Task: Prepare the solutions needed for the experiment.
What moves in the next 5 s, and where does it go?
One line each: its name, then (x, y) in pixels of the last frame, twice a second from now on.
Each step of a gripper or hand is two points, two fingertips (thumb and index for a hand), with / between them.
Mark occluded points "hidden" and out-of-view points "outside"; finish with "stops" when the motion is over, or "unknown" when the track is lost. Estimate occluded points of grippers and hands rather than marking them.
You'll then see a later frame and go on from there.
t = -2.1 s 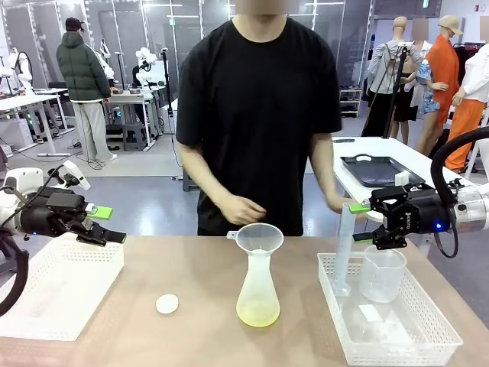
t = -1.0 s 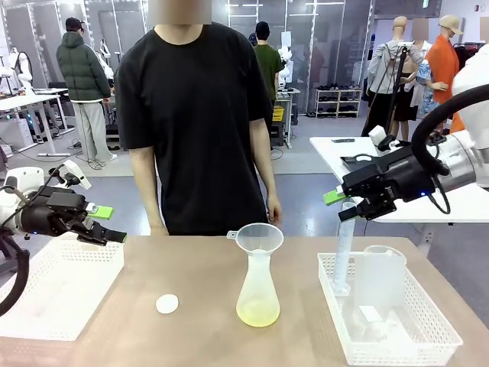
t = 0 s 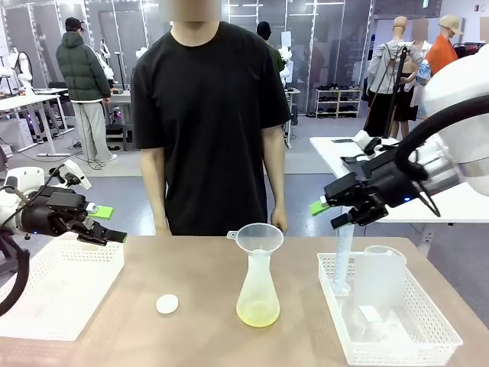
clear plastic funnel: (258, 244) (258, 244) (258, 244) (258, 244) (258, 244) (258, 244) (256, 242) (255, 232) (256, 225) (257, 217) (263, 206)
hand on the right: (274, 227)/(281, 232) (275, 227)/(281, 233) (274, 226)/(280, 233) (271, 225)/(277, 232) (269, 223)/(274, 231) (268, 222)/(273, 230) (267, 221)/(272, 229) (266, 220)/(270, 228) (266, 221)/(270, 228) (266, 226)/(270, 233) (268, 229)/(273, 235)
robot's right gripper: (328, 226)/(307, 212) (298, 246)/(270, 233) (290, 250)/(261, 238) (282, 246)/(262, 238) (277, 247)/(267, 243) (274, 245)/(272, 244) (272, 245)/(270, 244) (271, 234)/(269, 234) (273, 228)/(272, 228) (273, 220)/(271, 219) (276, 208)/(275, 207)

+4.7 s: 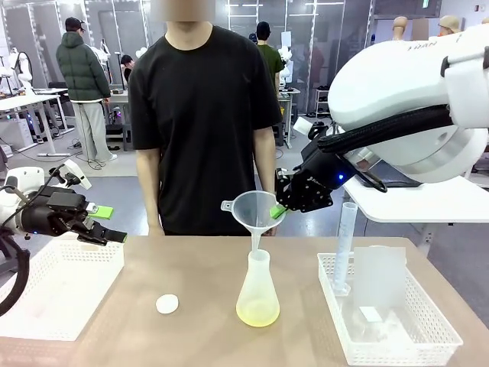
clear plastic funnel: (258, 214) (267, 201) (312, 203) (344, 230) (376, 257) (398, 283) (389, 291) (377, 306) (378, 308) stops
conical flask with yellow liquid: (258, 293) (258, 293) (258, 293) (251, 279) (244, 265) (240, 251) (241, 224) (233, 214) (227, 215) (219, 214) (214, 211)
white screw cap: (167, 304) (167, 304) (167, 304) (167, 304) (167, 304) (167, 304) (167, 304) (167, 304) (197, 220) (212, 179) (211, 179)
hand on the left: (164, 242)/(159, 252) (166, 241)/(160, 251) (186, 208)/(188, 219) (201, 211)/(207, 226) (217, 214)/(225, 233) (229, 214)/(241, 234) (229, 193)/(242, 204) (189, 261)/(178, 279) (198, 208)/(196, 223) (208, 176)/(215, 183) (206, 174)/(214, 182)
hand on the right: (266, 228)/(270, 235) (270, 230)/(275, 236) (273, 232)/(279, 237) (275, 230)/(281, 235) (278, 228)/(282, 233) (275, 219)/(279, 224) (252, 197)/(254, 207) (240, 190)/(242, 200) (234, 190)/(234, 201) (225, 188)/(223, 199) (219, 185)/(217, 196)
robot's right gripper: (273, 216)/(272, 215) (284, 203)/(283, 203) (331, 204)/(330, 204) (392, 217)/(390, 216) (417, 244)/(416, 244) (418, 282)/(416, 281) (412, 291)/(406, 289) (409, 288)/(387, 282) (411, 289)/(386, 282) (411, 289)/(386, 282) (385, 275)/(362, 264)

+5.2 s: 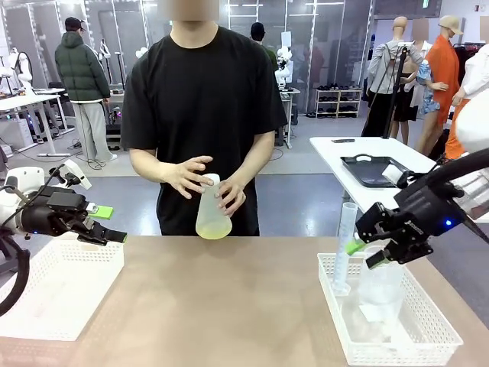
clear plastic funnel: (380, 307) (373, 311) (367, 314) (367, 314) (367, 314) (367, 314) (367, 314) (367, 314) (367, 314) (367, 314) (366, 306)
conical flask with yellow liquid: (213, 210) (215, 211) (214, 217) (215, 246) (211, 287) stops
white screw cap: (210, 180) (211, 180) (210, 186) (211, 212) (209, 252) stops
hand on the left: (205, 171)/(212, 182) (201, 170)/(204, 178) (217, 180)/(211, 190) (213, 204)/(210, 216) (213, 243)/(206, 258) (204, 237)/(202, 248) (207, 227)/(208, 233) (236, 227)/(235, 234) (266, 228)/(263, 234) (314, 267)/(315, 280) (363, 314)/(377, 338)
hand on the right: (219, 184)/(216, 196) (221, 184)/(218, 195) (223, 189)/(221, 199) (242, 206)/(244, 214) (273, 222)/(277, 226) (265, 222)/(267, 228) (271, 222)/(274, 228) (283, 214)/(285, 220) (295, 206)/(297, 212) (312, 214)/(314, 221) (326, 226)/(333, 236)
robot's left gripper: (113, 215)/(125, 236) (113, 215)/(125, 236) (113, 215)/(125, 236) (113, 215)/(125, 236) (113, 215)/(125, 236) (113, 215)/(125, 236) (113, 215)/(125, 236) (114, 210)/(127, 215) (121, 215)/(135, 205) (120, 215)/(134, 205) (149, 212)/(163, 185)
robot's right gripper: (368, 267)/(349, 253) (341, 259)/(330, 238) (343, 248)/(336, 224) (338, 247)/(334, 222) stops

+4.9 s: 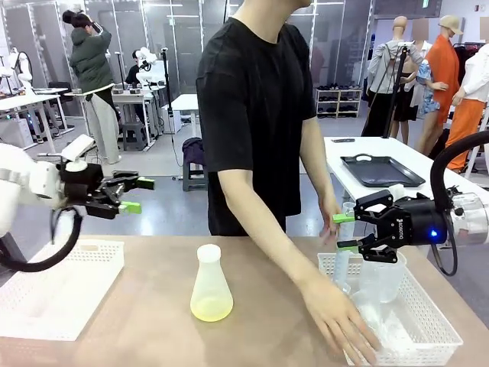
clear plastic funnel: (367, 314) (363, 272) (359, 230) (361, 182) (370, 162) (380, 167) stops
white perforated basket: (385, 310) (375, 269) (365, 227) (363, 182) (370, 161) (380, 164) stops
clear graduated cylinder: (344, 250) (339, 218) (334, 187) (337, 152) (352, 138) (363, 141) stops
clear plastic beaker: (382, 274) (374, 238) (365, 203) (363, 165) (373, 148) (381, 155) stops
hand on the left: (365, 323)/(380, 348) (355, 277)/(366, 298) (345, 230)/(352, 247) (355, 187)/(356, 198) (373, 165)/(372, 173) (383, 166)/(381, 175) (384, 169)/(382, 178) (384, 170)/(382, 179) (384, 170)/(381, 179) (387, 171)/(385, 179) (399, 176)/(402, 183)
hand on the right: (325, 230)/(332, 240) (330, 207)/(337, 218) (335, 184)/(341, 196) (337, 154)/(342, 163) (347, 138)/(351, 146) (357, 142)/(361, 149) (358, 148)/(368, 153) (358, 148)/(368, 153) (358, 148)/(367, 153) (358, 147)/(365, 153) (357, 144)/(363, 151)
robot's left gripper: (142, 208)/(155, 185) (159, 214)/(178, 184) (158, 220)/(177, 191) (182, 232)/(203, 205) (186, 241)/(210, 215) (191, 246)/(216, 223) (194, 252)/(222, 231) (189, 260)/(219, 242) (195, 262)/(226, 245) (199, 269)/(231, 254) (194, 268)/(226, 253)

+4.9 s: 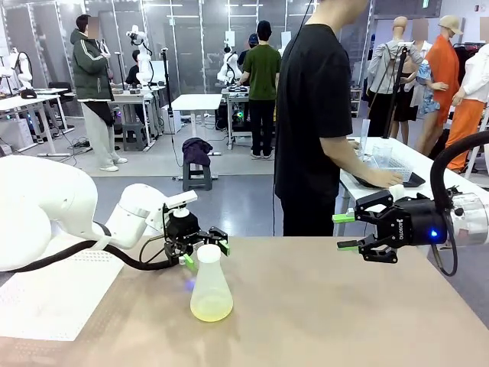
conical flask with yellow liquid: (211, 288) (211, 288) (211, 288) (211, 288) (209, 287) (208, 284) (207, 258) (191, 222) (135, 209) (79, 196) (60, 225)
white screw cap: (209, 253) (209, 253) (209, 253) (209, 253) (207, 251) (207, 247) (205, 221) (185, 187) (125, 174) (64, 161) (40, 192)
robot's left gripper: (195, 267)/(227, 253) (194, 271)/(227, 257) (200, 277)/(233, 264) (205, 277)/(228, 269) (216, 273)/(220, 271) (214, 269)/(222, 266) (213, 245)/(221, 242) (193, 206)/(201, 202) (136, 169)/(143, 165) (85, 176)/(91, 172) (64, 204)/(69, 199)

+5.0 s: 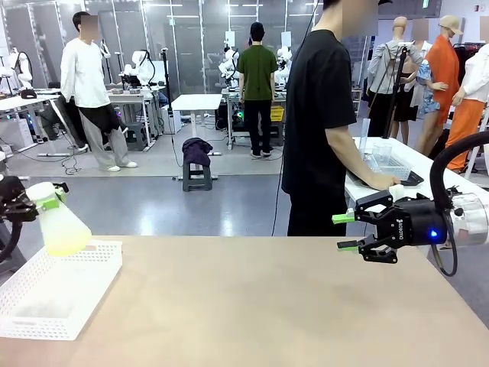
conical flask with yellow liquid: (60, 225) (64, 248) (66, 255) (69, 263) (71, 270) stops
white screw cap: (40, 192) (47, 215) (51, 222) (56, 230) (61, 237) stops
robot's left gripper: (64, 204)/(69, 199) (68, 228)/(73, 223) (72, 241)/(78, 236) (77, 248)/(82, 243) (71, 254)/(85, 240) (59, 258)/(81, 238) (55, 256)/(76, 237) (56, 257)/(77, 237) (56, 257)/(77, 237) (54, 257)/(75, 237) (20, 261)/(43, 242)

